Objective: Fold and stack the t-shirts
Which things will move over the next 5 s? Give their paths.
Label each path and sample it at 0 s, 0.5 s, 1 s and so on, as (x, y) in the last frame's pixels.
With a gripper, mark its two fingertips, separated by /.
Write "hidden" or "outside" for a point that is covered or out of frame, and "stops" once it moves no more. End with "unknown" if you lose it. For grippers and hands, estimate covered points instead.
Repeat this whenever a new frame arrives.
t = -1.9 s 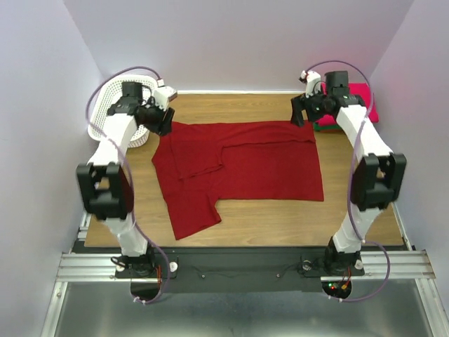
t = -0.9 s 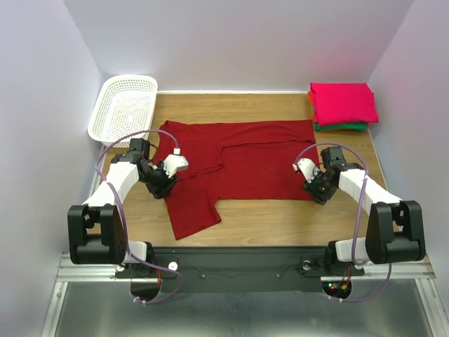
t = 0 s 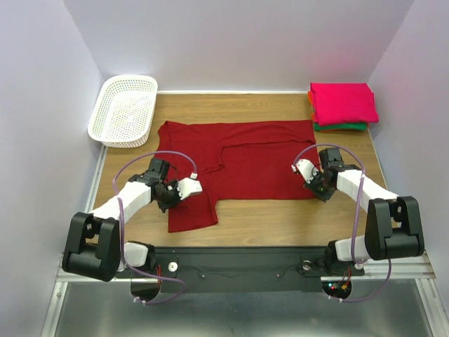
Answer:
dark red t-shirt: (230, 165) (230, 165) (234, 153) (235, 150) (236, 149) (236, 149) (236, 152) (238, 163) stops
left gripper: (165, 212)/(168, 210) (155, 204)/(159, 201) (154, 165)/(157, 163) (161, 152)/(165, 150) (157, 150)/(162, 148) (151, 164)/(158, 163) (153, 180)/(159, 179) (151, 193)/(158, 192) (150, 185)/(161, 184) (154, 183)/(165, 183) (154, 183)/(165, 183)
right gripper: (321, 199)/(325, 201) (327, 194)/(331, 197) (323, 164)/(326, 166) (316, 153)/(320, 155) (314, 145)/(320, 150) (314, 152)/(321, 157) (314, 165)/(319, 166) (320, 174)/(327, 173) (272, 150)/(281, 148) (208, 190)/(222, 185) (202, 190)/(214, 186)

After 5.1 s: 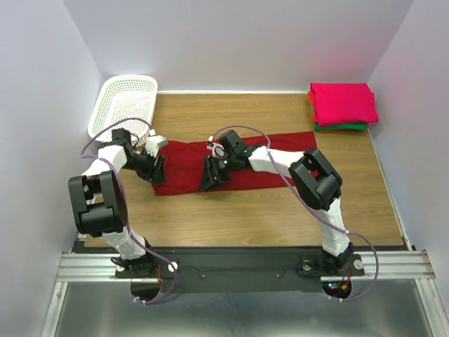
left gripper: (154, 183)/(165, 183) (154, 183)/(165, 183) (154, 181)/(166, 180) (154, 183)/(165, 182) (153, 183)/(164, 182) (152, 183)/(163, 182) (152, 174)/(163, 172) (151, 163)/(163, 160) (154, 157)/(166, 154) (166, 164)/(174, 163) (170, 167)/(177, 169)
right gripper: (201, 190)/(212, 187) (202, 185)/(208, 183) (203, 168)/(214, 167) (194, 189)/(206, 195) (193, 194)/(210, 201) (194, 192)/(210, 196) (196, 174)/(207, 178) (199, 154)/(205, 157) (201, 148)/(206, 152) (226, 133)/(240, 145) (265, 160)/(274, 167)

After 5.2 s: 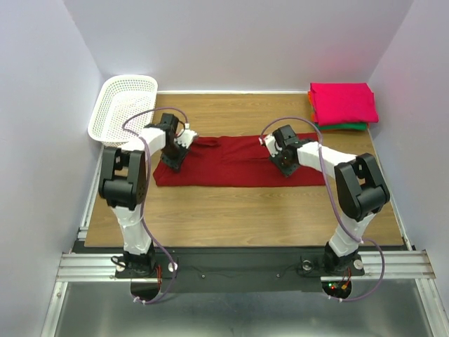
dark red t-shirt: (241, 161) (233, 181) (226, 182) (221, 172) (220, 155) (221, 154) (221, 154) (221, 154) (221, 154) (221, 154) (222, 149)
left gripper: (171, 168)/(177, 171) (187, 128)/(191, 127) (191, 153)/(197, 153) (195, 158)/(202, 159) (190, 146)/(199, 144) (177, 181)/(191, 176) (174, 215)/(192, 211) (177, 214)/(194, 212) (175, 216)/(192, 213) (174, 215)/(184, 212) (174, 205)/(180, 202)
right gripper: (280, 171)/(287, 176) (226, 208)/(235, 217) (233, 180)/(241, 183) (237, 153)/(243, 154) (239, 142)/(247, 145) (240, 181)/(256, 186) (236, 219)/(257, 223) (238, 216)/(255, 218) (238, 216)/(256, 218) (249, 218)/(259, 220) (258, 209)/(264, 211)

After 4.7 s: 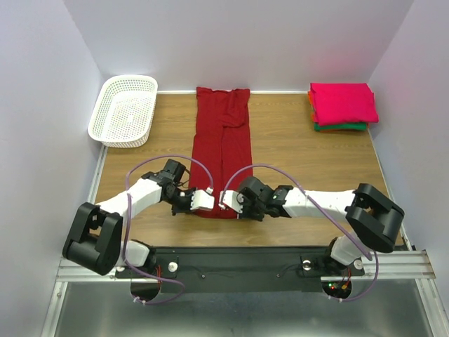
dark red t-shirt: (221, 154) (222, 146) (222, 136) (222, 133) (222, 131) (222, 131) (222, 130) (224, 139) (228, 167) (229, 171) (220, 160)
left gripper: (174, 214)/(180, 212) (175, 199)/(180, 196) (180, 153)/(185, 151) (184, 141)/(197, 135) (180, 160)/(197, 152) (184, 171)/(198, 166) (182, 168)/(188, 166) (178, 168)/(182, 166) (174, 184)/(179, 181) (192, 155)/(196, 154) (182, 149)/(191, 147)
right gripper: (254, 219)/(261, 220) (261, 203)/(267, 204) (255, 155)/(261, 157) (245, 141)/(259, 147) (246, 147)/(263, 154) (241, 162)/(258, 169) (253, 164)/(260, 167) (262, 163)/(268, 165) (269, 174)/(275, 175) (259, 146)/(264, 146) (244, 133)/(256, 141)

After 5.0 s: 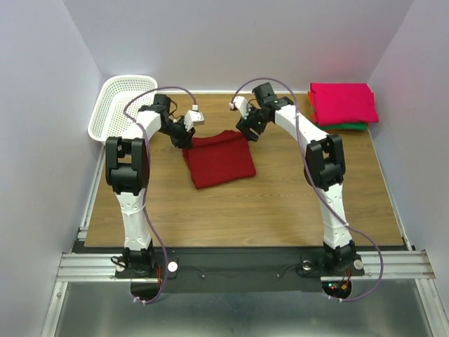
dark red t-shirt: (220, 159) (219, 160) (217, 173) (218, 180) (218, 180) (218, 180) (217, 180) (213, 178) (211, 175) (211, 173) (223, 160)
left gripper: (181, 148)/(191, 147) (174, 148)/(185, 146) (180, 163)/(189, 163) (183, 153)/(197, 151) (208, 156)/(219, 156) (206, 162)/(217, 164) (206, 158)/(212, 159) (200, 154)/(206, 154) (197, 150)/(205, 150) (190, 148)/(204, 145) (190, 145)/(202, 142)
right gripper: (243, 133)/(255, 140) (250, 151)/(261, 150) (247, 186)/(258, 182) (250, 149)/(265, 146) (238, 146)/(251, 142) (224, 153)/(236, 151) (223, 155)/(234, 153) (220, 153)/(232, 154) (218, 150)/(231, 151) (219, 153)/(233, 150) (235, 141)/(249, 141)

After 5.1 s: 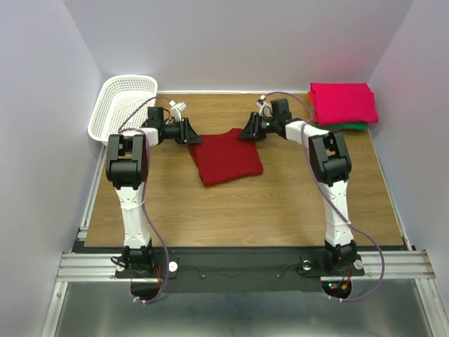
dark red t-shirt: (226, 157) (229, 156) (229, 156) (228, 156) (227, 156) (225, 155) (225, 155) (227, 154) (251, 141) (275, 128) (299, 111)
left gripper: (191, 144)/(202, 142) (205, 164)/(221, 164) (193, 171)/(208, 173) (234, 170)/(251, 163) (250, 180)/(268, 175) (241, 173)/(256, 166) (240, 170)/(254, 164) (238, 166)/(251, 161) (226, 160)/(240, 155) (214, 155)/(229, 149) (210, 161)/(224, 155)
right gripper: (239, 138)/(253, 139) (235, 166)/(250, 164) (246, 164)/(262, 164) (269, 144)/(282, 151) (272, 148)/(283, 163) (268, 143)/(263, 174) (262, 137)/(262, 165) (258, 130)/(262, 156) (274, 121)/(278, 138) (291, 113)/(294, 119) (307, 94)/(310, 100)

